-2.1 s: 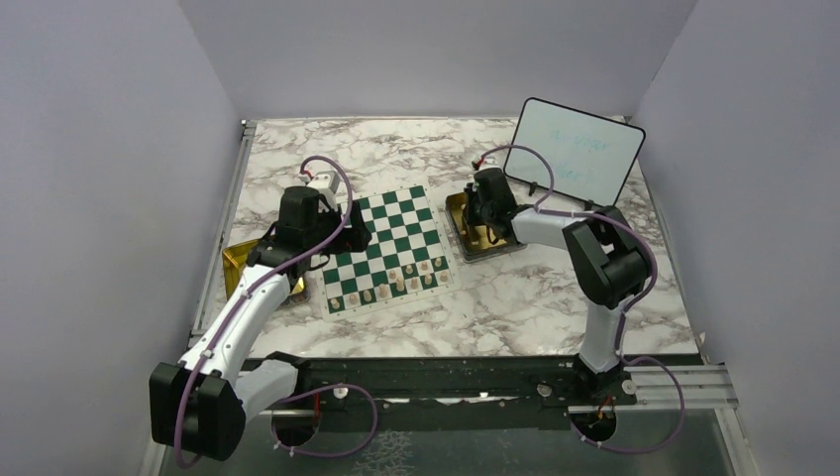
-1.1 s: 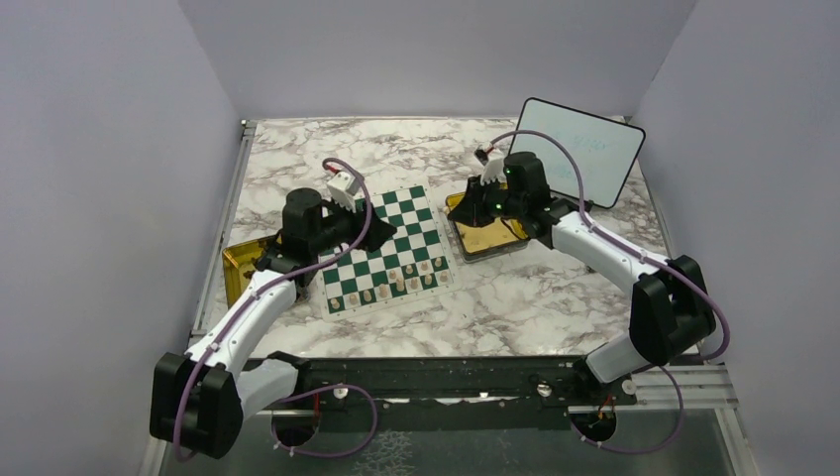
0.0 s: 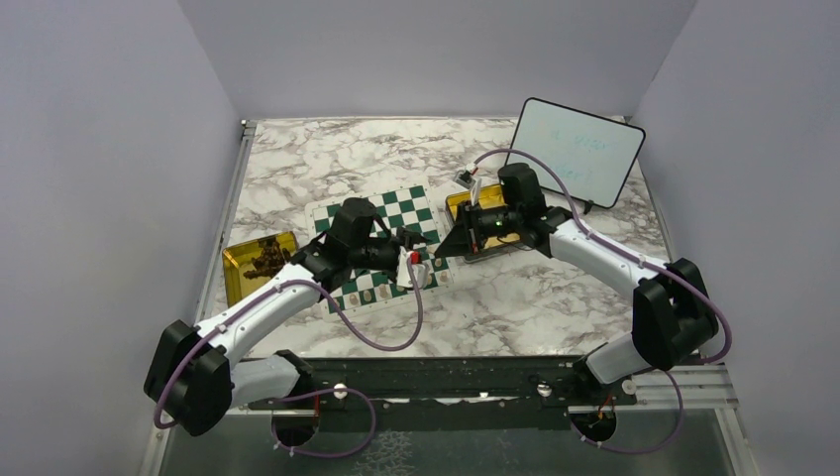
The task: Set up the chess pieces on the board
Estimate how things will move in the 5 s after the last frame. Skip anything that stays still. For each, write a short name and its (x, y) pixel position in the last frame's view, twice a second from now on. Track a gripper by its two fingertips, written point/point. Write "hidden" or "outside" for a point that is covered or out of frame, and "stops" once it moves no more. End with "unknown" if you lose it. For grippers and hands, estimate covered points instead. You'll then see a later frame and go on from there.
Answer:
light wooden pawn: (434, 255) (432, 254) (432, 251) (434, 243) (432, 232) (431, 230) (433, 222) (436, 209) hidden hidden hidden
robot's left gripper: (433, 242)/(429, 267) (432, 243)/(432, 253) (433, 239)/(432, 253) (432, 237)/(433, 243) (430, 230)/(433, 235) (432, 232)/(434, 236) (417, 225)/(438, 244) (345, 211)/(380, 213) (284, 217)/(322, 203) (239, 239)/(276, 214) (228, 247)/(264, 219)
robot's right gripper: (436, 254)/(437, 253) (434, 251)/(435, 251) (434, 250)/(435, 250) (434, 242)/(435, 241) (432, 229)/(434, 229) (432, 227)/(433, 227) (436, 217)/(438, 217) (431, 209)/(433, 209) (389, 242)/(392, 241) (373, 263)/(376, 261) (373, 271)/(376, 269)

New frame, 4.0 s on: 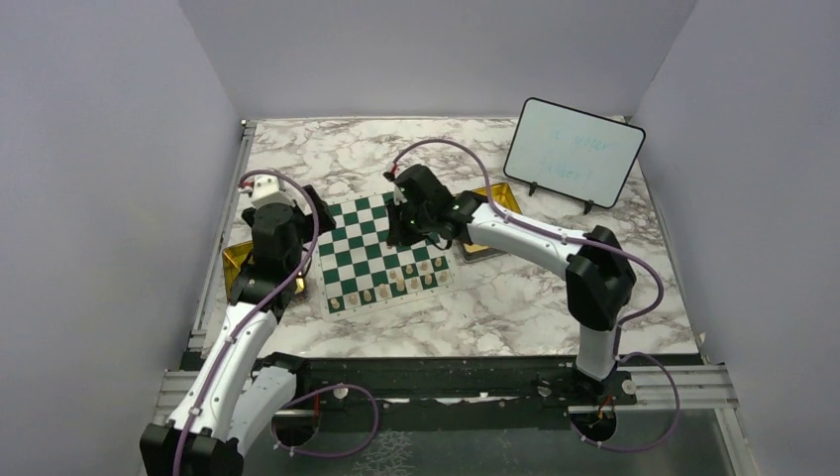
robot's left gripper: (286, 217)/(323, 203) (239, 239)/(277, 214) (228, 247)/(264, 219) (227, 249)/(262, 221) (227, 249)/(262, 221) (227, 249)/(263, 221) (232, 246)/(269, 220) (288, 220)/(328, 210) (340, 229)/(375, 238) stops
robot's right gripper: (390, 241)/(393, 240) (373, 262)/(376, 261) (373, 271)/(376, 269) (378, 274)/(380, 273) (376, 275)/(379, 273) (371, 275)/(379, 270) (370, 263)/(380, 257) (419, 218)/(430, 214) (482, 220)/(501, 216) (485, 242)/(515, 235) (487, 243)/(505, 239)

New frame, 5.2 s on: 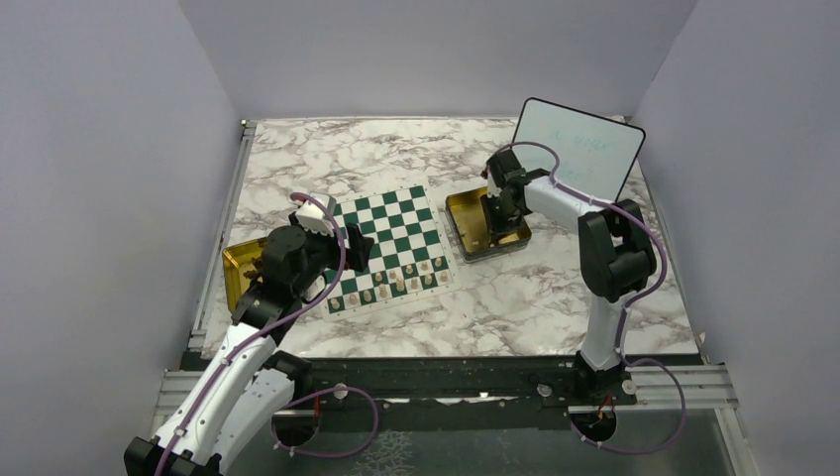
light wooden pawn: hidden hidden hidden hidden (461, 220) (461, 218) (463, 216) (465, 216) (468, 218) (474, 212) (480, 206)
robot's right gripper: (490, 240)/(495, 239) (482, 221)/(484, 221) (477, 211)/(489, 209) (473, 208)/(487, 203) (463, 194)/(472, 178) (464, 198)/(467, 185) (465, 195)/(467, 186) (473, 197)/(475, 191) (492, 199)/(494, 196) (510, 205)/(511, 204) (520, 212)/(522, 212)

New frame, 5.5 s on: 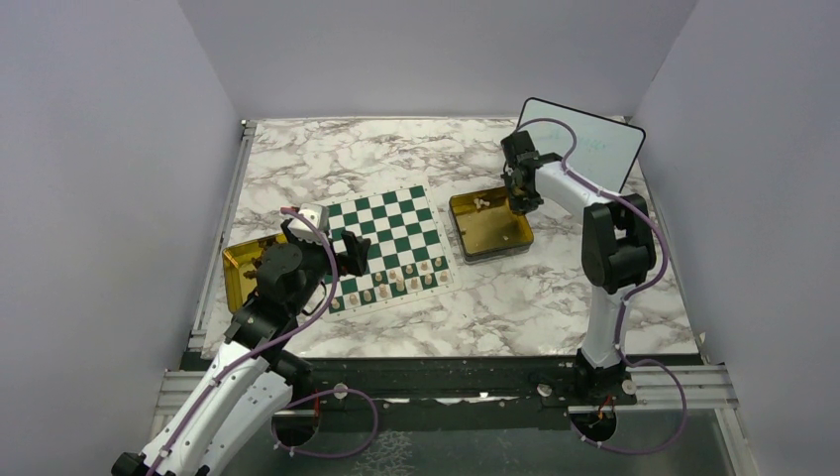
robot's left gripper: (330, 231)/(369, 239) (329, 231)/(368, 238) (327, 234)/(366, 240) (324, 236)/(364, 242) (324, 236)/(363, 243) (323, 236)/(363, 243) (324, 236)/(364, 243) (322, 235)/(362, 242) (322, 235)/(362, 242) (323, 236)/(363, 242) (361, 227)/(390, 249)
robot's right gripper: (520, 213)/(524, 212) (517, 210)/(526, 209) (521, 191)/(528, 190) (490, 204)/(499, 200) (482, 206)/(489, 200) (483, 209)/(485, 206) (481, 211)/(487, 207) (479, 209)/(486, 202) (479, 205)/(482, 203) (482, 206)/(484, 205) (464, 210)/(465, 209)

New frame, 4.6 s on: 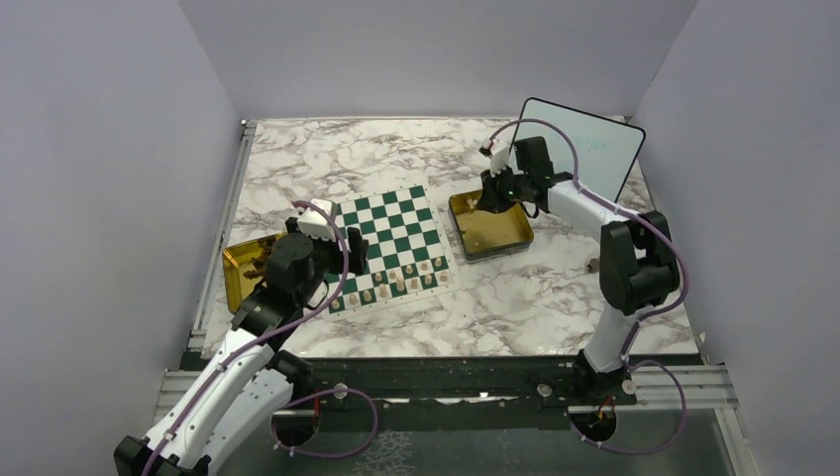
light wooden pawn: hidden hidden (425, 224) (417, 210) (411, 198) (412, 198) (412, 198) (414, 201) (416, 215) (419, 226) (417, 229)
robot's left gripper: (328, 233)/(367, 241) (380, 221)/(400, 249) (384, 198)/(409, 219) (396, 198)/(406, 192) (401, 191)/(406, 186) (406, 191)/(411, 186) (410, 190)/(412, 188) (409, 194)/(411, 193) (413, 212)/(415, 211) (418, 224)/(419, 223) (416, 224)/(417, 223)
robot's right gripper: (479, 206)/(481, 205) (443, 220)/(444, 219) (427, 224)/(428, 223) (420, 200)/(421, 200) (414, 199)/(415, 199) (413, 199)/(414, 199) (412, 199)/(413, 199) (413, 208)/(418, 205) (425, 223)/(430, 208) (427, 245)/(430, 210) (430, 240)/(433, 220)

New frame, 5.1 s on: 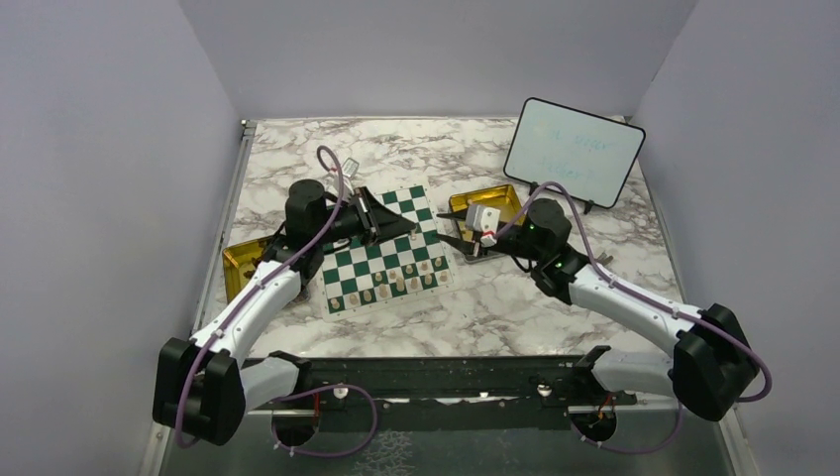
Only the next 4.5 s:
light wooden pawn: (416, 229) (402, 212) (402, 212) (401, 212) (400, 209) (396, 194) hidden hidden hidden (364, 279)
robot's left gripper: (413, 225)/(415, 223) (399, 208)/(399, 205) (399, 208)/(399, 205) (399, 209)/(399, 206) (399, 214)/(396, 200) (374, 228)/(377, 199) (297, 207)/(331, 191) (260, 215)/(303, 201) (248, 220)/(292, 204) (243, 224)/(287, 206)
robot's right gripper: (431, 234)/(435, 217) (414, 240)/(419, 220) (407, 231)/(410, 218) (400, 222)/(402, 214) (400, 219)/(401, 218) (406, 193)/(406, 193) (378, 209)/(378, 208) (369, 248)/(369, 248) (359, 262)/(359, 261) (358, 274)/(358, 274)

